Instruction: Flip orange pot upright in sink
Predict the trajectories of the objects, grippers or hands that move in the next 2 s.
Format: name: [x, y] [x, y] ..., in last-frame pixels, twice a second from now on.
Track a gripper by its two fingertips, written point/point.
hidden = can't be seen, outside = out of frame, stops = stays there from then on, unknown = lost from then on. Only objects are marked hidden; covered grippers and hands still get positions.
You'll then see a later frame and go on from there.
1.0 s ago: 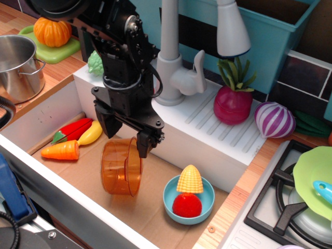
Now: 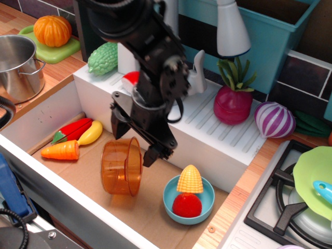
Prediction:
black robot gripper: [116, 139]/[147, 167] [113, 140]/[139, 169] [107, 140]/[132, 169] [92, 150]/[107, 166] [87, 156]/[93, 161]

